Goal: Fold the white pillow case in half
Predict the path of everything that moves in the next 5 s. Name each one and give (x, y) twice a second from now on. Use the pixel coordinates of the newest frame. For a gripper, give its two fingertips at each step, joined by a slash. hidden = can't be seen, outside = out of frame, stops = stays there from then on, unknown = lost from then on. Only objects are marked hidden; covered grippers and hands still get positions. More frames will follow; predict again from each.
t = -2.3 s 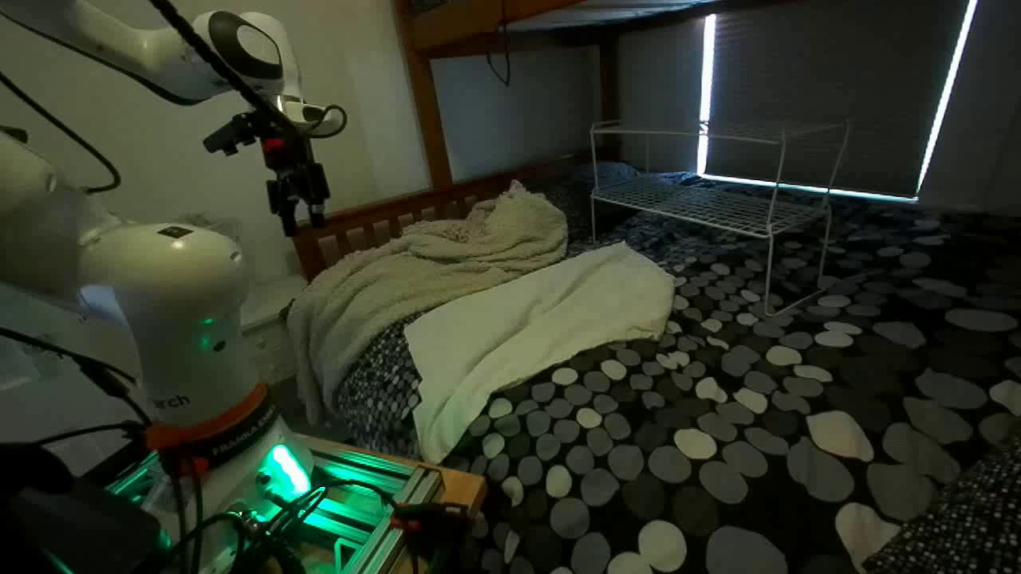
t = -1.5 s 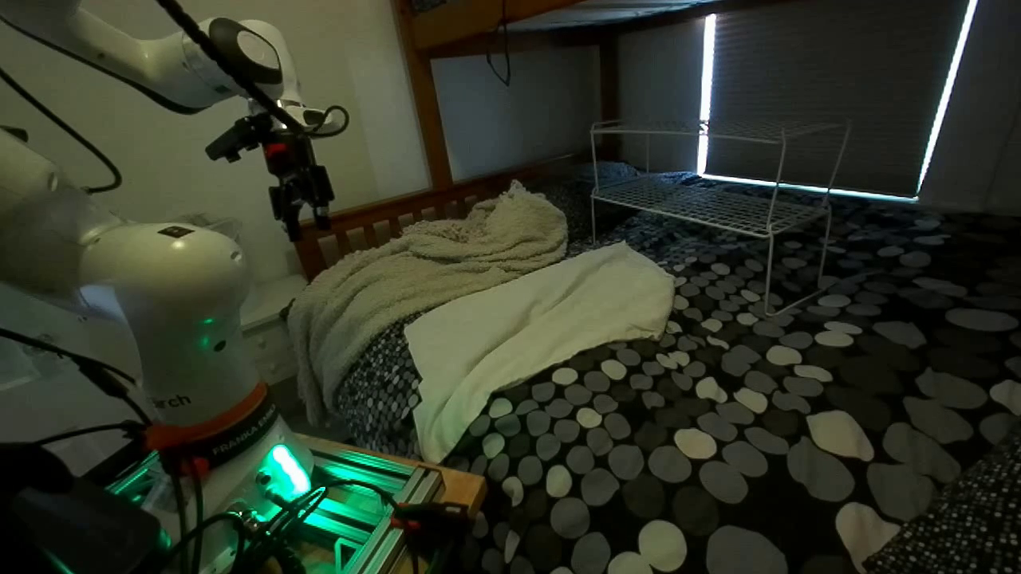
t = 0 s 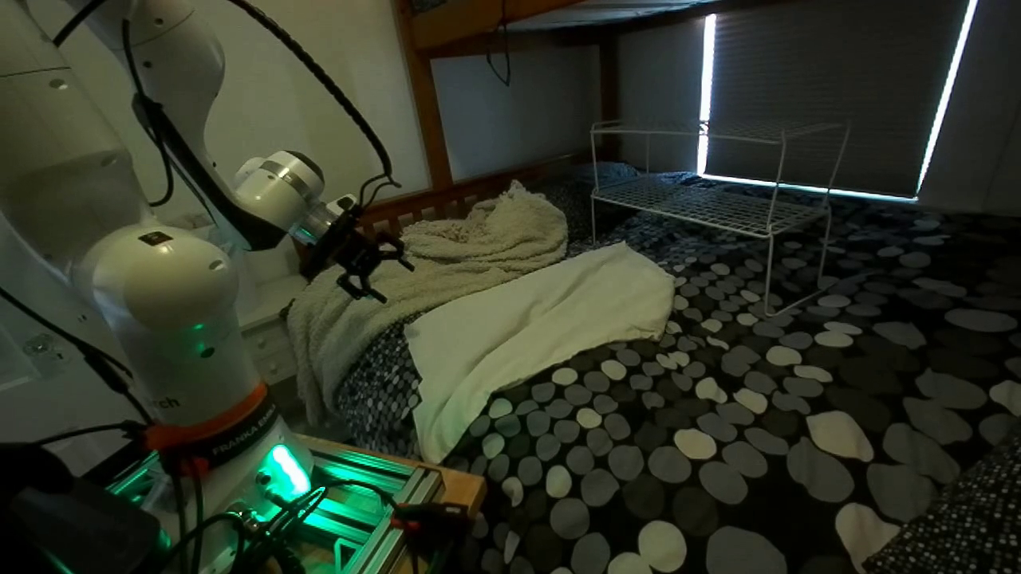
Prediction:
gripper: (413, 270)/(387, 299) (416, 283)/(391, 313) (419, 305)/(395, 334) (428, 320)/(408, 349) (435, 328)/(417, 355) (432, 332)/(423, 346) (435, 321)/(429, 331) (429, 313)/(429, 313) (427, 308)/(427, 308) (430, 294)/(430, 294) (459, 267)/(459, 268)

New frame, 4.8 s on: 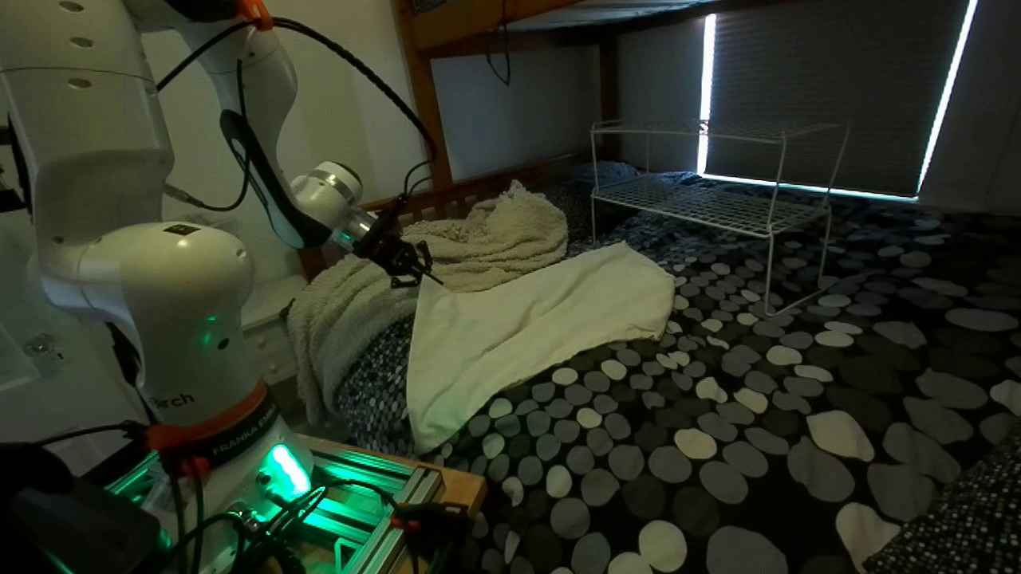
white pillow case: (526, 324) (532, 313) (550, 305) (559, 297) (586, 292) (591, 292) (591, 292) (595, 294) (600, 296) stops
gripper: (441, 284)/(441, 285) (485, 230)/(485, 231) (506, 204)/(506, 204) (523, 184)/(523, 185) (573, 169)/(573, 170) (586, 179)/(586, 180) (587, 181)/(587, 182) (604, 211)/(604, 211) (612, 236)/(612, 236) (630, 237)/(629, 238) (635, 231)/(622, 246)

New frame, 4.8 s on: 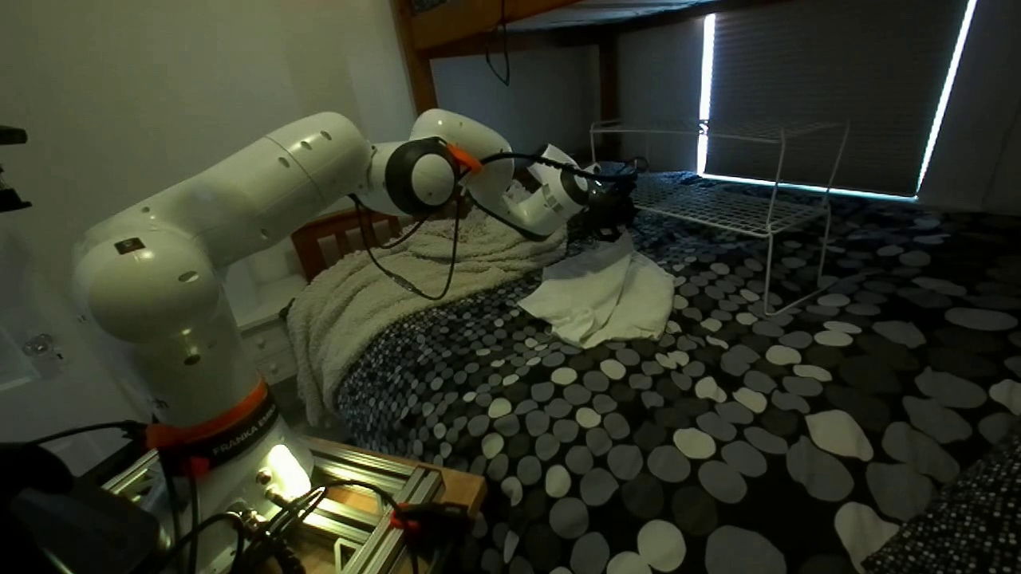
gripper: (636, 231)/(629, 241) (621, 231)/(598, 250) (587, 224)/(554, 238) (569, 225)/(536, 235) (572, 224)/(538, 234) (583, 235)/(552, 246) (562, 252)/(534, 265) (534, 281)/(507, 292) (534, 280)/(507, 291) (544, 289)/(516, 299) (545, 300)/(524, 307)

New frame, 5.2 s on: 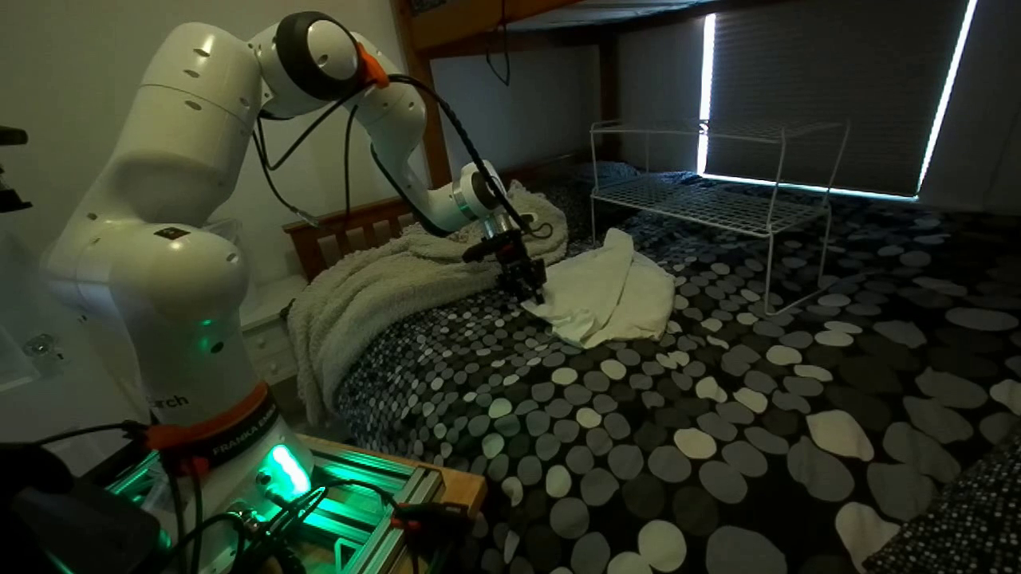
white pillow case: (605, 295) (607, 295) (608, 295) (608, 294) (608, 293) (611, 292) (616, 291) (623, 293) stops
gripper: (542, 303)/(527, 308) (536, 305)/(535, 305) (556, 277)/(555, 277) (599, 229)/(599, 230) (614, 224)/(614, 224) (633, 210)/(632, 210) (680, 200)/(680, 200) (708, 216)/(707, 217) (700, 223)/(692, 236) (656, 216)/(638, 240) (610, 215)/(585, 237)

